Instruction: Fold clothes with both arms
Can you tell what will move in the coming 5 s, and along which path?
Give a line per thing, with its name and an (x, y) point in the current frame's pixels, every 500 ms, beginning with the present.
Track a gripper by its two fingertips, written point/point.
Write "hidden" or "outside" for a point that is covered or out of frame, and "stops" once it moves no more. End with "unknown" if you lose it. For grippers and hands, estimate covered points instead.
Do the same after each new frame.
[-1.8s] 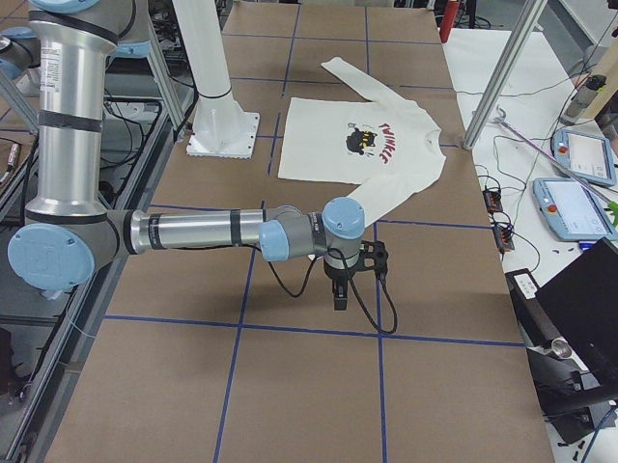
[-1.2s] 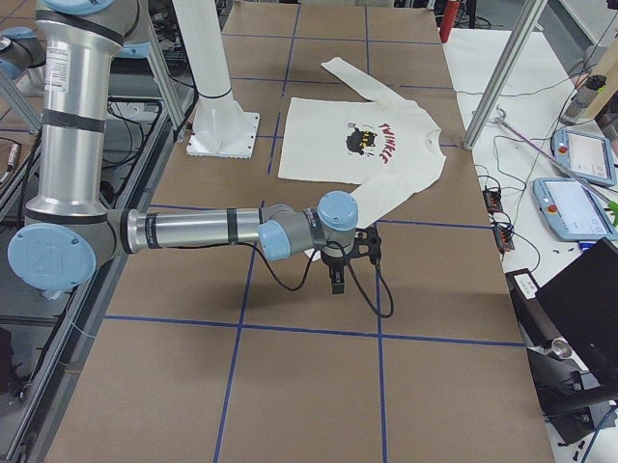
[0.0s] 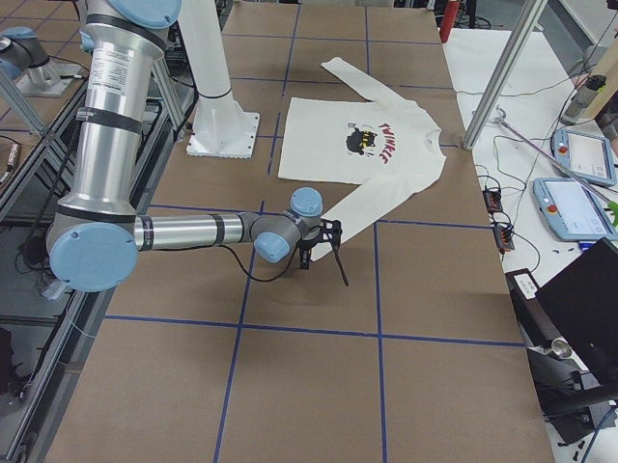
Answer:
white long-sleeved shirt: (364, 150) (364, 150) (364, 150) (364, 150) (364, 150) (365, 145) (365, 141) (364, 139) stops
robot's left gripper: outside outside outside outside outside outside outside outside outside/(354, 2) (347, 26)/(345, 33) (340, 40)/(339, 48)
robot's right gripper: (307, 245)/(305, 266) (310, 248)/(307, 265) (315, 249)/(312, 265) (315, 252)/(313, 263) (316, 246)/(316, 246) (344, 181)/(344, 182) (359, 101)/(359, 101) (358, 80)/(358, 80) (356, 69)/(354, 80) (361, 77)/(355, 96) (365, 112)/(358, 133)

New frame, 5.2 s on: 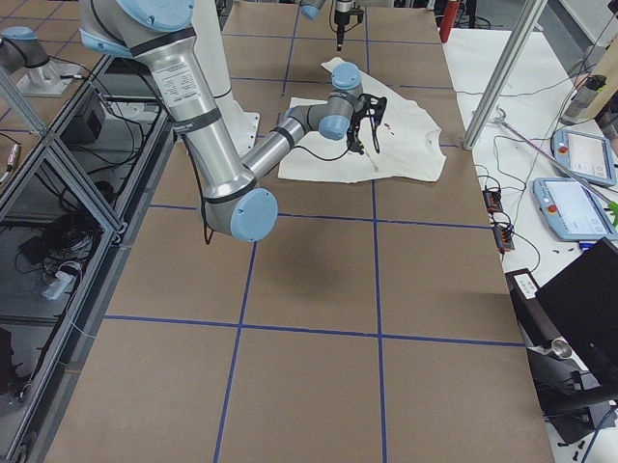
robot's left gripper: (338, 45)/(338, 53) (337, 53)/(337, 60) (338, 54)/(337, 61) (338, 56)/(338, 61) (337, 59)/(337, 62) (336, 59)/(336, 60) (350, 62)/(350, 62) (362, 103)/(362, 103) (354, 152)/(354, 152) (357, 140)/(361, 145) (353, 101)/(355, 104)
robot's right gripper: (363, 118)/(357, 140) (363, 121)/(356, 143) (363, 121)/(356, 143) (362, 122)/(356, 144) (362, 122)/(355, 144) (361, 122)/(355, 145) (358, 127)/(350, 151) (351, 150)/(345, 176) (350, 157)/(345, 182) (346, 155)/(341, 181) (317, 151)/(310, 173)

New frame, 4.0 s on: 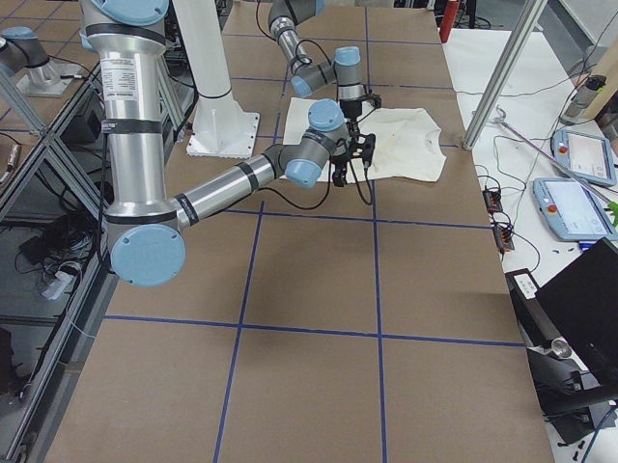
robot's left gripper: (354, 151)/(354, 151) (357, 143)/(361, 147) (353, 103)/(356, 106) (351, 95)/(353, 98) (350, 95)/(353, 98) (350, 95)/(353, 98) (350, 95)/(352, 98) (342, 93)/(345, 96) (303, 98)/(307, 104) (291, 95)/(296, 103) (290, 96)/(293, 103)
robot's right gripper: (350, 157)/(345, 182) (347, 156)/(342, 181) (319, 151)/(312, 173) (296, 156)/(287, 173) (288, 165)/(278, 179) (284, 170)/(276, 180) (279, 176)/(279, 176) (278, 172)/(278, 172) stops

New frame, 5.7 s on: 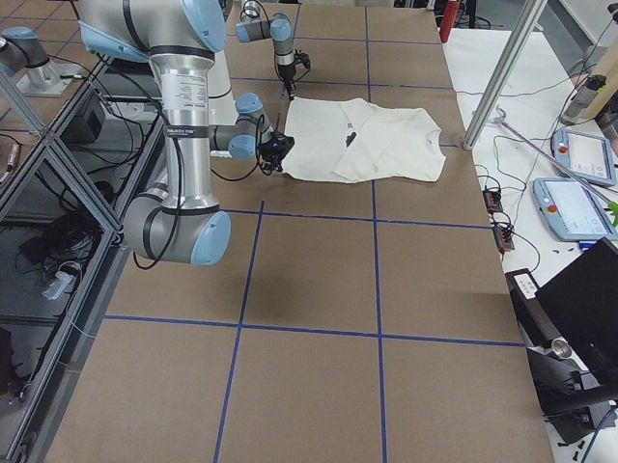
robot's left gripper: (290, 97)/(290, 97) (267, 85)/(267, 85) (288, 87)/(288, 88) (335, 87)/(335, 87) (360, 99)/(360, 99) (377, 95)/(377, 95) (381, 98)/(381, 98) (380, 89)/(384, 92) (377, 84)/(381, 87) stops
robot's right gripper: (280, 169)/(280, 169) (256, 160)/(256, 160) (283, 156)/(283, 156) (341, 161)/(341, 161) (370, 177)/(370, 177) (388, 176)/(388, 176) (393, 178)/(392, 180) (375, 169)/(371, 179) (346, 169)/(337, 183) (340, 172)/(330, 184) (334, 177)/(332, 179)

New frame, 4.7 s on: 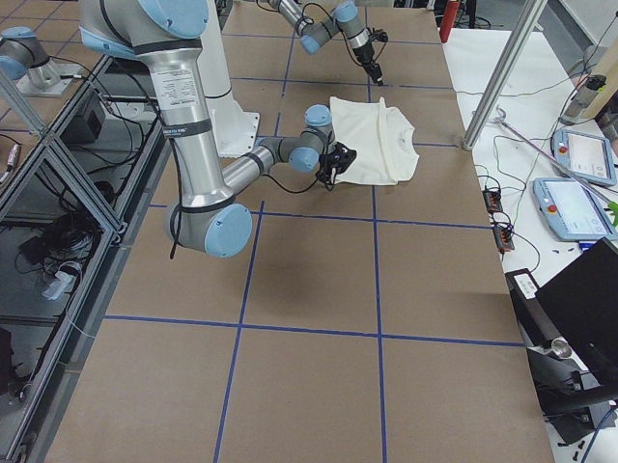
white long-sleeved shirt: (372, 143) (364, 145) (357, 146) (334, 153) (308, 161) (284, 168) (284, 168) (284, 168) (291, 165) (307, 161) (329, 156)
robot's left gripper: (376, 84)/(381, 86) (376, 82)/(380, 84) (374, 81)/(378, 83) (365, 82)/(369, 83) (357, 82)/(362, 83) (323, 97)/(330, 99) (303, 114)/(309, 117) (304, 118)/(308, 120) (313, 117)/(313, 117) (346, 108)/(347, 108) (394, 116)/(394, 116)
robot's right gripper: (339, 174)/(330, 184) (332, 175)/(331, 176) (313, 166)/(313, 166) (242, 159)/(242, 159) (224, 149)/(220, 156) (286, 132)/(275, 152) (327, 131)/(315, 153) (331, 131)/(319, 153) stops

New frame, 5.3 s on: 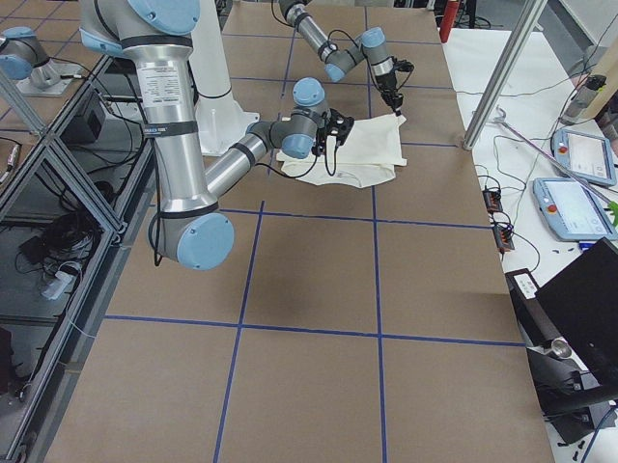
robot's left gripper: (397, 111)/(400, 111) (377, 87)/(382, 86) (375, 84)/(380, 83) (375, 84)/(380, 83) (375, 84)/(380, 83) (375, 83)/(380, 83) (374, 83)/(379, 82) stops
robot's right gripper: (337, 131)/(327, 152) (326, 139)/(321, 157) (312, 146)/(312, 160) (307, 155)/(308, 167) (306, 165)/(308, 177) (302, 172)/(306, 185) (299, 155)/(304, 168) (297, 151)/(302, 164) (298, 159)/(303, 171) (301, 168)/(308, 180) (299, 153)/(297, 166)

